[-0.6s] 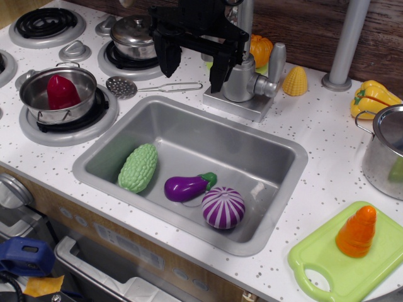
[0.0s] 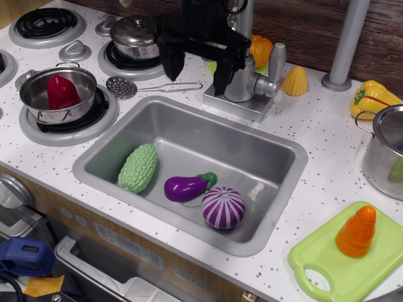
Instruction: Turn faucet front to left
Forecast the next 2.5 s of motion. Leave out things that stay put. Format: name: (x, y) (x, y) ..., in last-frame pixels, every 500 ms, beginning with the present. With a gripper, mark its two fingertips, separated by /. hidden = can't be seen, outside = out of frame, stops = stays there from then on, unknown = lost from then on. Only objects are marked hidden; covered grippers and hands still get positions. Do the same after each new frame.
gray faucet spout: (228, 25) (228, 25) (228, 25) (222, 22) (215, 17) (215, 15)
black robot gripper: (173, 81)/(219, 95) (185, 64)/(226, 77) (194, 51)/(222, 59) (180, 49)/(202, 56) (164, 37)/(183, 44) (162, 26)/(180, 33)

